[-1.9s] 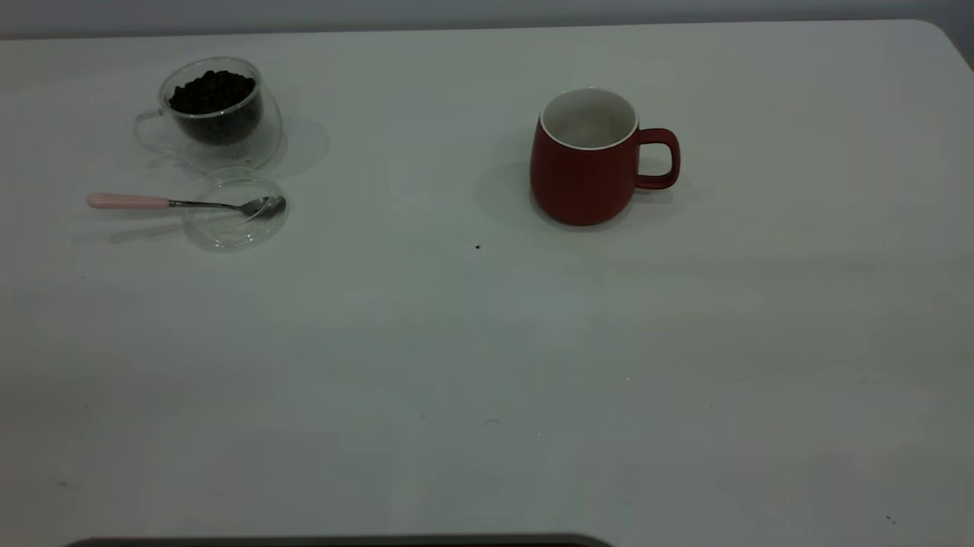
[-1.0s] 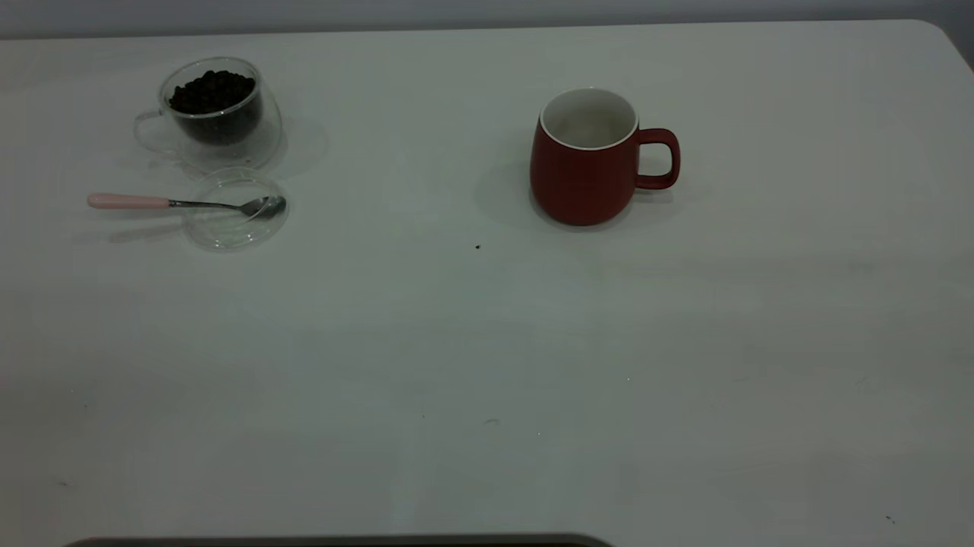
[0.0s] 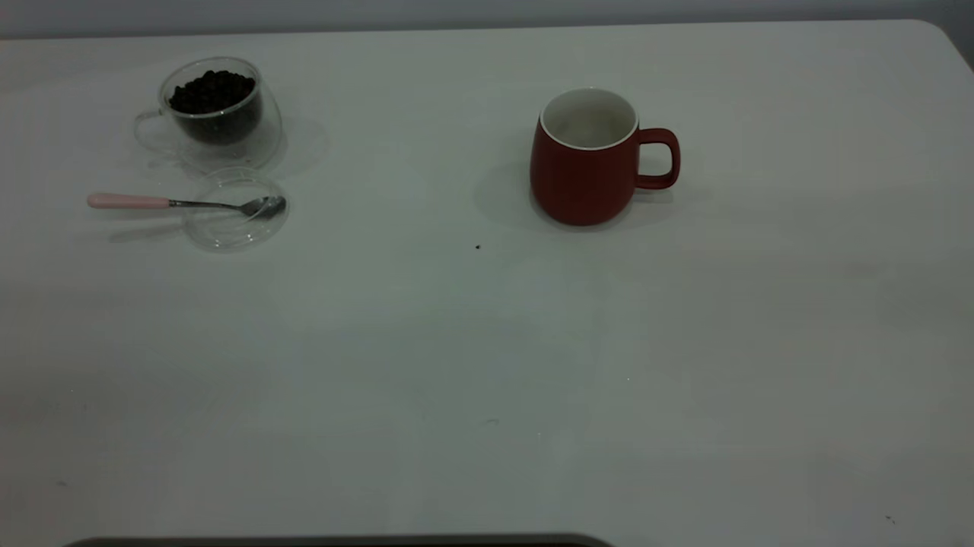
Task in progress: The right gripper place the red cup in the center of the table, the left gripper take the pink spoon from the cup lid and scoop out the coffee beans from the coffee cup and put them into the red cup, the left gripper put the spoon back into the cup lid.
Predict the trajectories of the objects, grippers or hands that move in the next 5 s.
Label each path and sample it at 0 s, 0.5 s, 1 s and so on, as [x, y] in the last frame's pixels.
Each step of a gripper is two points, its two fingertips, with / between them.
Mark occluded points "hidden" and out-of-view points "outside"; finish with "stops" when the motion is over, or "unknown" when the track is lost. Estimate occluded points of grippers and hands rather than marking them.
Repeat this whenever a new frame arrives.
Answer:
red cup: [595, 156] [595, 156] [595, 156] [595, 156] [538, 156] [484, 156] [475, 156] stops
robot's right gripper: outside outside [790, 117]/[805, 72] [703, 167]/[698, 119] [581, 182]/[579, 134] [559, 159]/[564, 116] [818, 16]/[874, 16] outside outside outside outside

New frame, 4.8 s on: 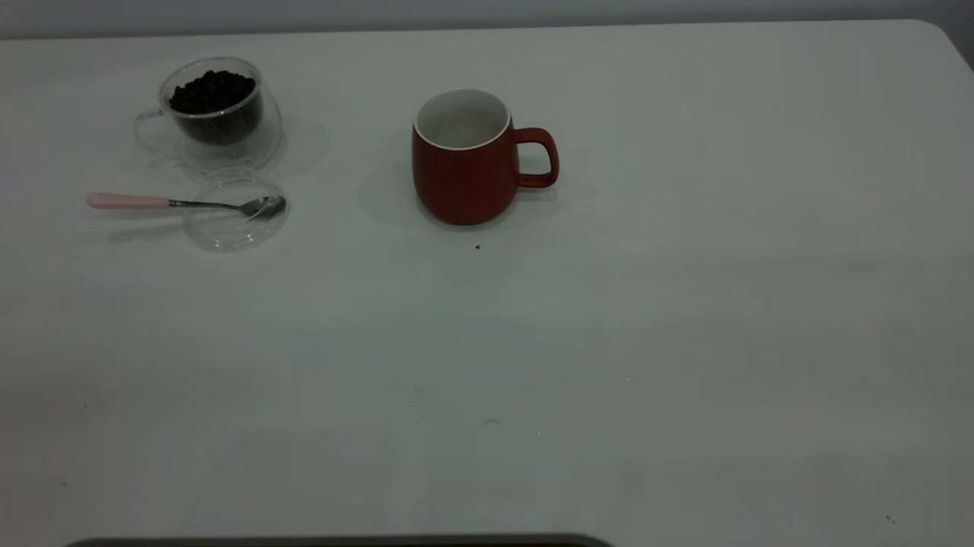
robot's left gripper: outside outside outside outside outside outside outside/[5, 134] [38, 214]/[65, 173] [128, 221]/[152, 187] [141, 217]/[160, 191] [125, 197]/[129, 189]

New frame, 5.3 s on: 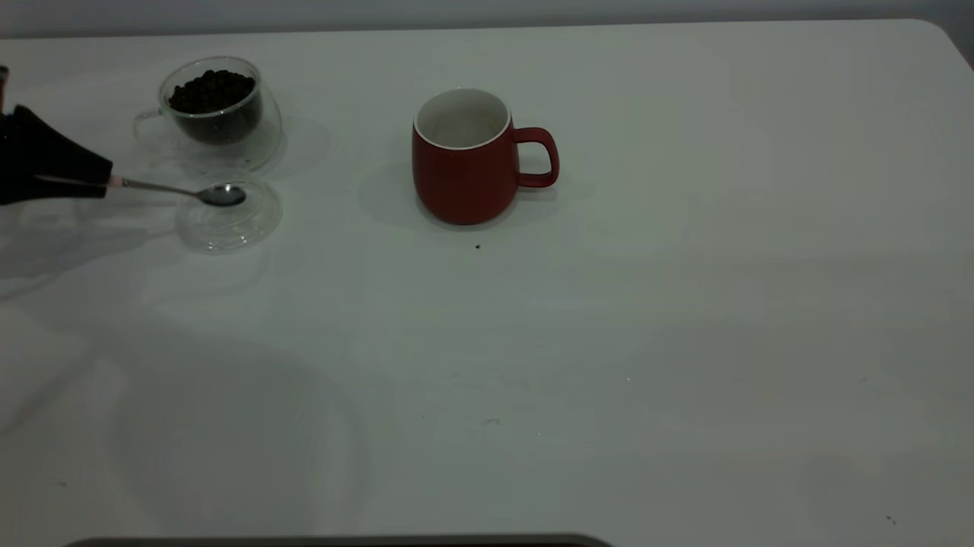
pink-handled spoon: [143, 187] [129, 119] [116, 75] [118, 86] [127, 96] [129, 98] [136, 99] [132, 90] [115, 86] [160, 83] [266, 78]
robot's left gripper: [101, 183]/[103, 175] [82, 90]/[83, 80] [71, 58]/[73, 48] [84, 93]/[87, 84] [91, 97]/[93, 88] [94, 95]/[95, 85] [110, 111]/[111, 101] [104, 93]/[104, 82] [78, 91]/[77, 80] [125, 87]/[125, 75] [241, 78]/[242, 66]

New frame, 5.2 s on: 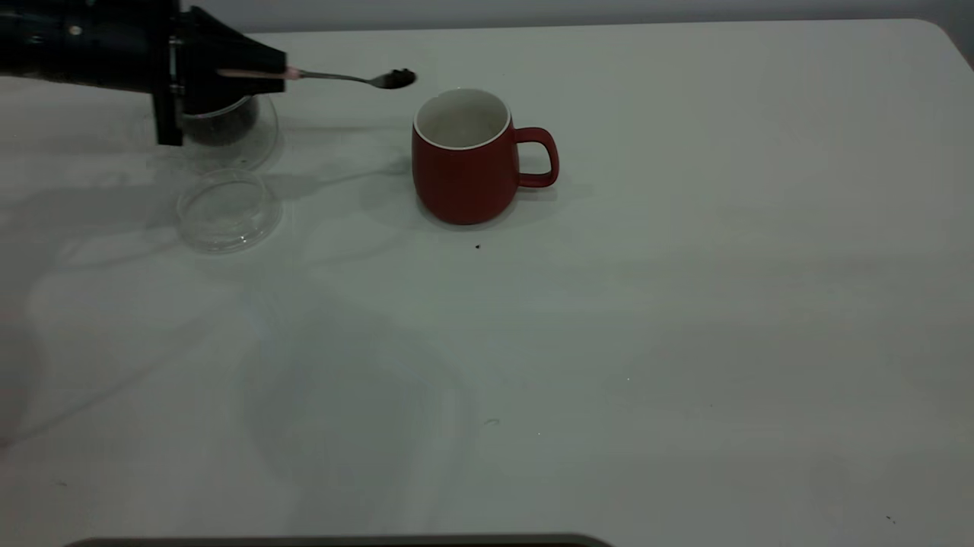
pink-handled spoon: [317, 76] [361, 84] [399, 93] [389, 93] [264, 95] [138, 98] [90, 130] [119, 161] [132, 157] [126, 173] [123, 200]
robot's left gripper: [288, 79]/[290, 67] [331, 83]/[333, 73] [366, 90]/[368, 85] [364, 88]/[366, 85] outside [54, 37]/[58, 30] [47, 154]/[51, 146] [68, 145]/[71, 135] [110, 159]/[110, 149] [78, 178]/[79, 168] [77, 201]/[80, 191]

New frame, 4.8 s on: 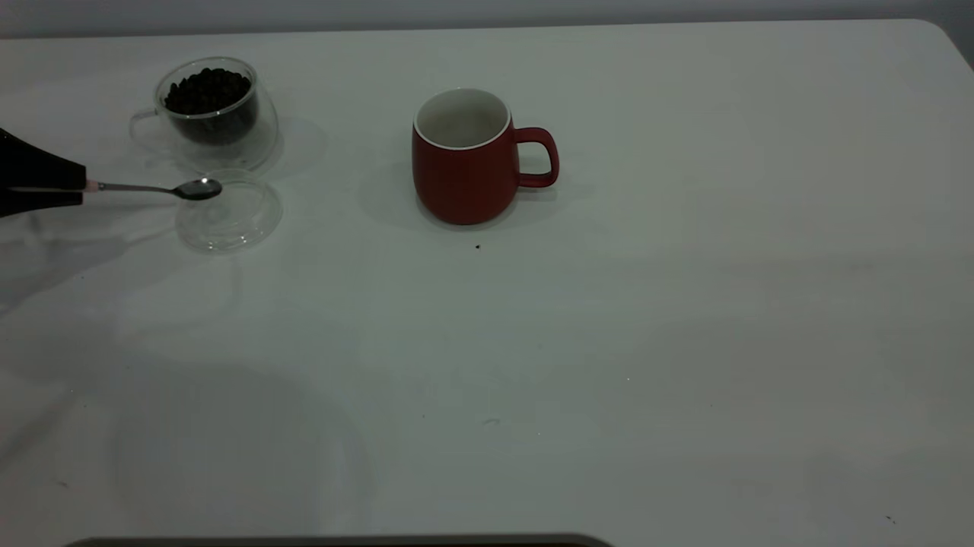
pink-handled spoon: [116, 188] [130, 213] [132, 206] [146, 211] [153, 210] [160, 208] [166, 209] stops
robot's left gripper: [74, 192]/[76, 183] [91, 218]/[93, 209] [94, 212]/[96, 202] [93, 221]/[98, 193] [88, 194]/[93, 151] [89, 213]/[95, 174] [79, 218]/[88, 176] outside outside outside outside

